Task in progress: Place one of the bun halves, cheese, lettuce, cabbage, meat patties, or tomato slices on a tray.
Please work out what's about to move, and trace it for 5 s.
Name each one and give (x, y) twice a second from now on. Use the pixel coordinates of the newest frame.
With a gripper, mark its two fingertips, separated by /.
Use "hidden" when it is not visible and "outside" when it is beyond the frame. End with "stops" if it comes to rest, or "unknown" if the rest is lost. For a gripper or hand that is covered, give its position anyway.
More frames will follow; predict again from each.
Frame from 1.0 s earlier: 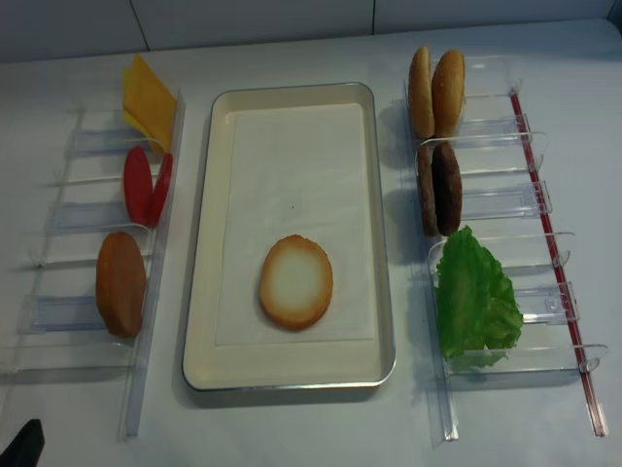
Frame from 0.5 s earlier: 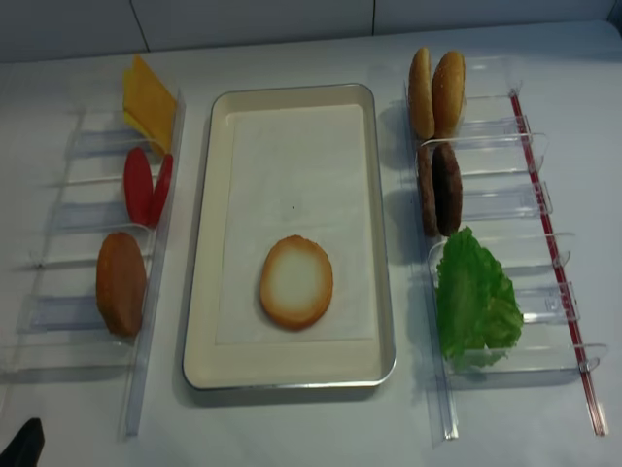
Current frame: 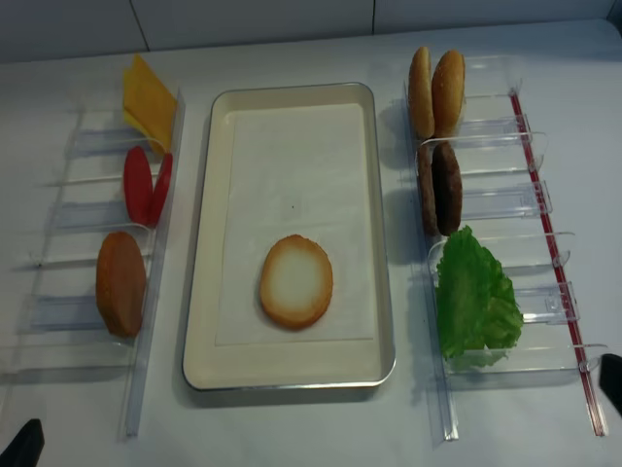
green lettuce leaf: (462, 293) (462, 293) (462, 293) (462, 293) (462, 292) (462, 291) (436, 267) (395, 230) (345, 209) (273, 260) (264, 286)
right gripper: (601, 374)/(620, 428) (510, 342)/(576, 401) (482, 305)/(545, 344) (466, 283)/(522, 310) (464, 273)/(503, 292) (466, 264)/(483, 273) (440, 235)/(449, 241) (397, 196)/(406, 202) (341, 175)/(350, 181) (255, 219)/(266, 228) (236, 246)/(251, 251)

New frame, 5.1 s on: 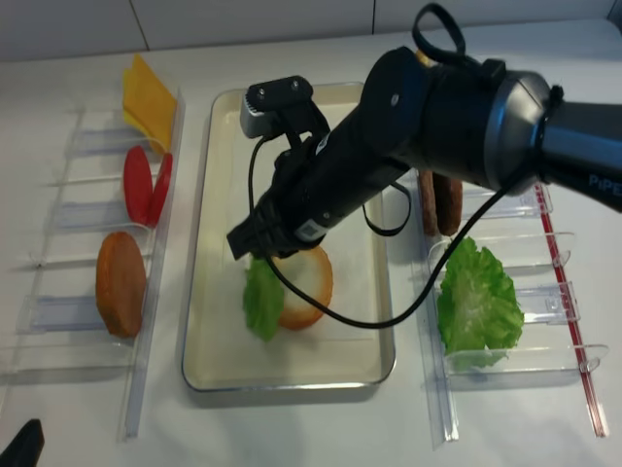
green lettuce leaf: (264, 289) (273, 292) (282, 289) (290, 286) stops
right gripper: (235, 249)/(252, 253) (255, 259)/(270, 259) (263, 261)/(288, 261) (271, 263)/(305, 264) (277, 255)/(312, 254) (310, 234)/(344, 226) (378, 182)/(414, 180) (510, 176)/(545, 182) (615, 265)/(620, 277) outside outside

